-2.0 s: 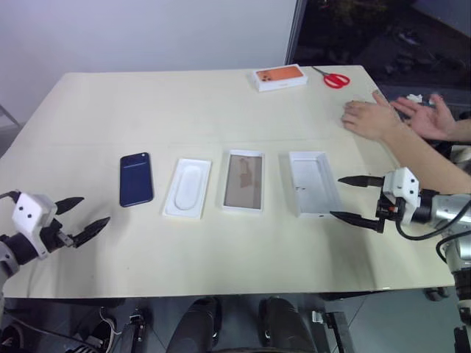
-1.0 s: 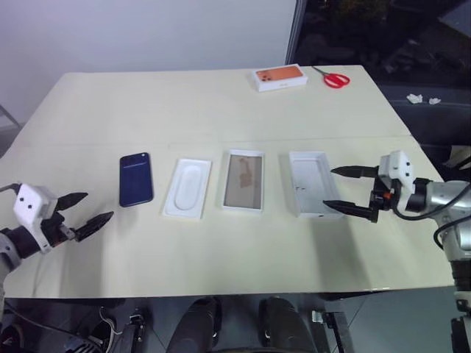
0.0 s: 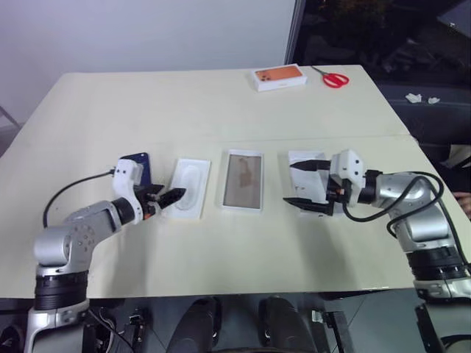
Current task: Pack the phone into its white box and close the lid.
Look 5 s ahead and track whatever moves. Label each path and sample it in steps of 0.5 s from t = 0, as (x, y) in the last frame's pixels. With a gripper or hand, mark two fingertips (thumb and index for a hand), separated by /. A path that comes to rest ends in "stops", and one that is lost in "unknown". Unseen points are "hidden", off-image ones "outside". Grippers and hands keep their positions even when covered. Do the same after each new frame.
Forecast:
white insert tray: (188, 188) (189, 188) (197, 187) (187, 174) (194, 171) (204, 172) (214, 173) (221, 187) (224, 193) stops
white box base with brown interior: (244, 181) (244, 181) (244, 181) (244, 181) (240, 184) (233, 189) (226, 194) stops
left gripper: (165, 186)/(186, 190) (187, 187)/(194, 182) (183, 194)/(186, 190) (173, 179)/(176, 176) (180, 176)/(183, 173) (189, 177)/(193, 174) (199, 178)/(203, 175) (206, 187)/(210, 183) (205, 184)/(209, 180) (170, 167)/(187, 169) (158, 164)/(178, 168)
right gripper: (289, 165)/(283, 199) (291, 164)/(284, 196) (291, 164)/(283, 197) (249, 174)/(243, 205) (244, 189)/(241, 219) (251, 188)/(248, 216) (258, 188)/(255, 213) (265, 181)/(261, 205) (264, 173)/(258, 196) (230, 168)/(230, 175) (216, 187)/(216, 189)

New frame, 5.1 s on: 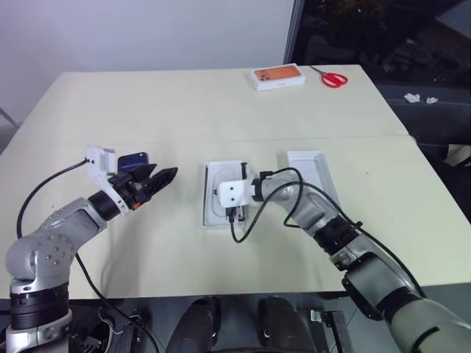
dark blue phone: (136, 179) (136, 179) (136, 179) (137, 179) (140, 178) (156, 179) (169, 182) (172, 180) stops
left gripper: (157, 165)/(177, 168) (144, 171)/(159, 171) (128, 178)/(136, 175) (118, 183)/(122, 176) (129, 181)/(141, 172) (145, 182)/(157, 175) (157, 186)/(170, 178) (165, 189)/(177, 180) (174, 192)/(181, 183) (176, 196)/(182, 189) (176, 194)/(180, 189)
right gripper: (215, 191)/(215, 194) (197, 190)/(197, 193) (177, 187)/(177, 190) (162, 186)/(162, 189) (163, 191)/(163, 194) (176, 185)/(176, 188) (187, 182)/(187, 185) (184, 190)/(184, 193) (185, 190)/(185, 193) (185, 190)/(185, 193) (186, 186)/(185, 191)

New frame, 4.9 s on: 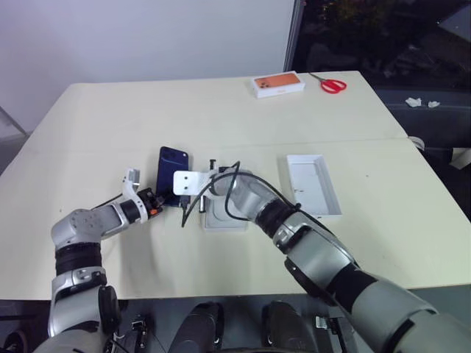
dark blue phone: (172, 177) (166, 179) (185, 185) (201, 183) (213, 185) (201, 180) (175, 170) (173, 174) (173, 174) (174, 174) (178, 177)
white insert tray: (225, 199) (223, 198) (226, 196) (226, 195) (226, 195) (226, 195) (226, 195) (225, 195) (224, 194) (217, 193) (212, 194)
white box base with brown interior: (225, 199) (223, 199) (226, 196) (226, 196) (226, 196) (226, 196) (226, 196) (225, 195) (224, 195) (217, 194) (212, 195)
left gripper: (176, 194)/(180, 189) (179, 193)/(182, 188) (191, 203)/(195, 199) (206, 202)/(210, 197) (219, 203)/(223, 198) (208, 197)/(212, 193) (184, 189)/(187, 185) (183, 192)/(186, 188) (183, 193)/(186, 189) (185, 193)/(188, 188) (187, 196)/(190, 191)
right gripper: (187, 189)/(187, 192) (180, 176)/(179, 186) (222, 170)/(214, 201) (254, 174)/(248, 205) (263, 175)/(257, 205) (256, 181)/(250, 211) (241, 191)/(236, 221) (232, 198)/(228, 223) (223, 208)/(221, 226) (210, 215)/(208, 227) (218, 200)/(213, 228)

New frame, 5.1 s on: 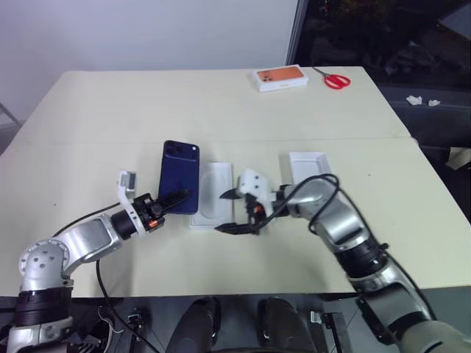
dark blue phone: (179, 177) (202, 184) (202, 189) (207, 191) (214, 193) (213, 195) (213, 195) (240, 193) (261, 191) (255, 190) (253, 189)
white insert tray: (211, 194) (211, 194) (211, 194) (212, 194) (213, 194) (213, 194) (213, 194) (240, 193) (261, 191) (256, 190) (254, 189)
white box base with brown interior: (211, 196) (211, 196) (211, 196) (212, 196) (213, 196) (213, 196) (213, 196) (240, 194) (261, 192) (257, 190) (255, 190)
white box lid with blue phone picture: (315, 184) (315, 184) (315, 184) (315, 184) (315, 184) (315, 184) (315, 184) (324, 185) (330, 185) (324, 182) (322, 182)
left gripper: (188, 196)/(191, 192) (207, 201)/(210, 197) (199, 204)/(211, 193) (197, 206)/(210, 196) (195, 205)/(204, 198) (180, 195)/(184, 192) (185, 193)/(188, 190) (217, 190)/(219, 187) (239, 186)/(241, 184) (222, 181)/(227, 183) (184, 173)/(201, 190)
right gripper: (219, 197)/(214, 229) (246, 182)/(238, 210) (248, 179)/(240, 207) (246, 179)/(239, 207) (244, 178)/(237, 207) (245, 177)/(238, 201) (242, 192)/(241, 194) (264, 184)/(263, 186) (281, 178)/(280, 180) (282, 182)/(280, 185) (301, 191)/(290, 195)

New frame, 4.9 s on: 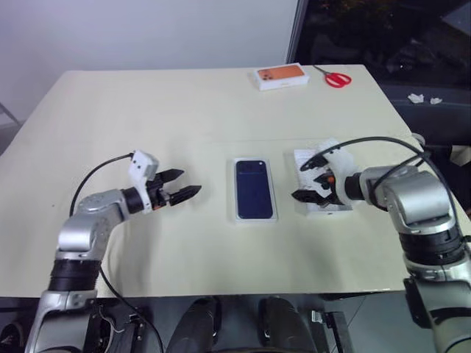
white box lid with blue phone picture: (322, 182) (322, 182) (322, 182) (320, 178) (283, 175) (245, 172) (220, 185) (228, 188) (235, 191) (237, 193) (239, 193)
left gripper: (184, 171)/(202, 186) (183, 180)/(199, 206) (184, 182)/(199, 210) (183, 178)/(199, 205) (185, 175)/(197, 194) (188, 173)/(195, 182) (193, 172)/(194, 174) (212, 174)/(214, 176) (232, 176)/(234, 179) (217, 170)/(219, 173) (213, 202)/(215, 204)
right gripper: (302, 191)/(291, 195) (297, 190)/(286, 194) (300, 188)/(286, 190) (302, 186)/(297, 188) (269, 181)/(266, 181) (237, 176)/(234, 175) (213, 182)/(210, 179) (243, 167)/(233, 170) (272, 152)/(257, 161) (268, 179)/(266, 182) (262, 183)/(261, 185)

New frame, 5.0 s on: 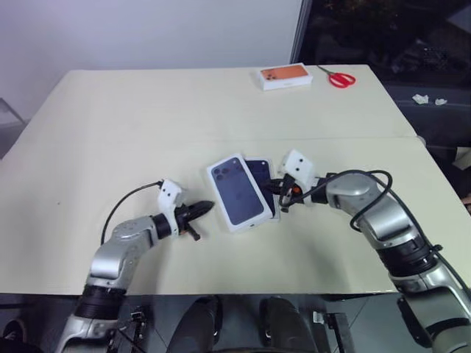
white box lid with blue phone picture: (239, 193) (245, 188) (260, 186) (263, 188) (263, 188) (263, 188) (262, 189) (265, 190) (262, 189) (263, 191) (259, 193)
left gripper: (213, 202)/(215, 204) (222, 195)/(224, 197) (236, 189)/(237, 191) (240, 188)/(241, 190) (238, 176)/(239, 179) (252, 166)/(253, 168) (253, 178)/(255, 180) (230, 176)/(231, 178) (235, 188)/(237, 190) (249, 168)/(250, 170) (249, 188)/(251, 190)
right gripper: (262, 183)/(261, 185) (265, 181)/(264, 183) (281, 185)/(280, 187) (286, 180)/(286, 182) (288, 155)/(287, 157) (272, 165)/(271, 167) (269, 166)/(268, 168) (283, 168)/(282, 170) (283, 183)/(283, 185) (276, 175)/(275, 177) (274, 194)/(273, 196)
human hand on the left: (469, 194)/(461, 201) outside outside outside outside outside outside outside (467, 193)/(459, 197) outside (469, 204)/(461, 209)

